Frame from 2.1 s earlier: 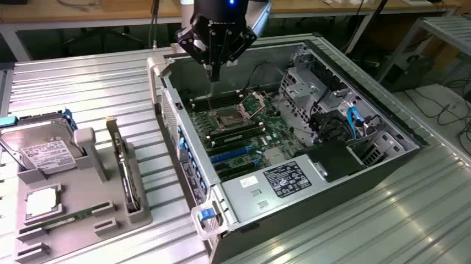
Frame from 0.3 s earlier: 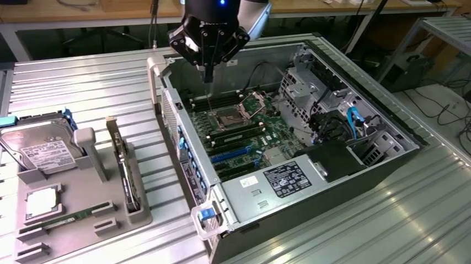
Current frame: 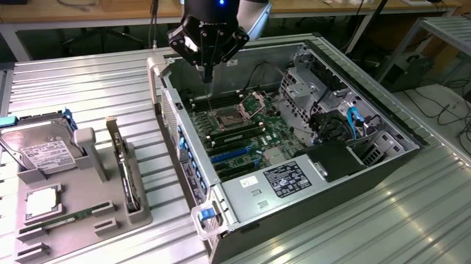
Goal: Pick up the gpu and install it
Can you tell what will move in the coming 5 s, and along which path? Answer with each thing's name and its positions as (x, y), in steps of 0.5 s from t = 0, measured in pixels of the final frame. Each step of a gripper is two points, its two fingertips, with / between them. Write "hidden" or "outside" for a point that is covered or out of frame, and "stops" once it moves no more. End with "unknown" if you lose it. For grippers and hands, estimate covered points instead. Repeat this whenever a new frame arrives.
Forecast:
gripper: (207, 79)/(207, 79) (205, 79)/(205, 79) (204, 80)/(204, 80) (203, 80)/(202, 80) (201, 80)/(201, 80) (200, 80)/(200, 80) (199, 81)/(198, 81) (198, 81)/(197, 81) (197, 81)/(196, 81) stops

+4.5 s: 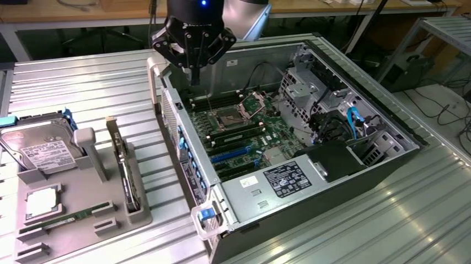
gripper: (195, 81)/(194, 82) (193, 82)/(193, 82) (192, 82)/(191, 82) (190, 82)/(190, 82) (189, 82)/(189, 83) (187, 83)/(187, 83) (186, 83)/(186, 83) (185, 83)/(185, 83) (184, 84)/(183, 84) stops

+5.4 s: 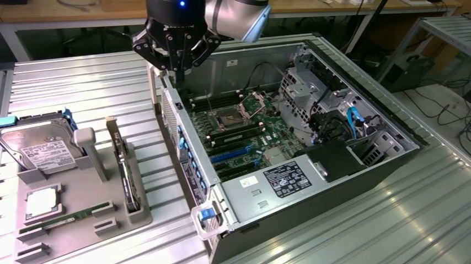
gripper: (180, 84)/(180, 84) (179, 84)/(179, 85) (178, 85)/(177, 85) (176, 85)/(176, 85) (174, 85)/(174, 85) (172, 86)/(172, 86) (171, 86)/(170, 86) (170, 86)/(169, 87) (167, 87)/(167, 87) stops

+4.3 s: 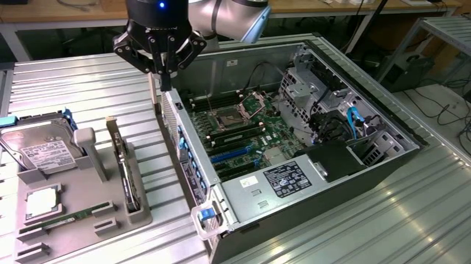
gripper: (166, 87)/(166, 87) (165, 88)/(164, 88) (163, 88)/(163, 88) (161, 89)/(161, 89) (160, 89)/(159, 89) (158, 90)/(157, 90) (156, 91)/(155, 91) (154, 91)/(153, 91) (152, 92)/(151, 92) stops

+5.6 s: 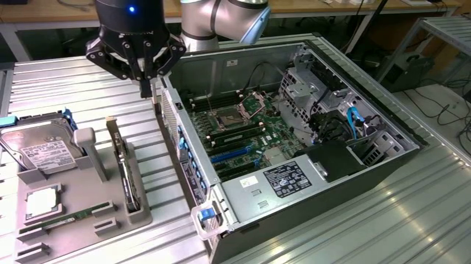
gripper: (147, 94)/(147, 94) (146, 94)/(145, 94) (144, 95)/(143, 95) (140, 97)/(139, 97) (138, 98)/(137, 98) (136, 99)/(135, 99) (133, 100)/(133, 100) (131, 101)/(130, 101) (129, 103)/(128, 103) (124, 106)/(124, 106) (114, 110)/(114, 110)

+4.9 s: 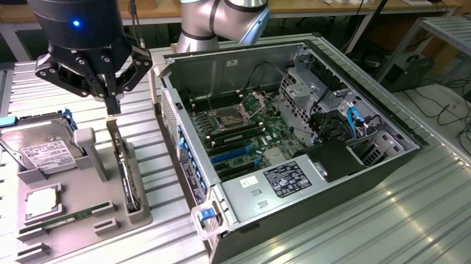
gripper: (116, 110)/(116, 110) (109, 112)/(109, 112) (102, 115)/(102, 115) (99, 116)/(99, 116) (99, 116)/(99, 116) (99, 116)/(99, 116) (107, 114)/(91, 117) (114, 113)/(83, 117) (119, 110)/(76, 117) stops

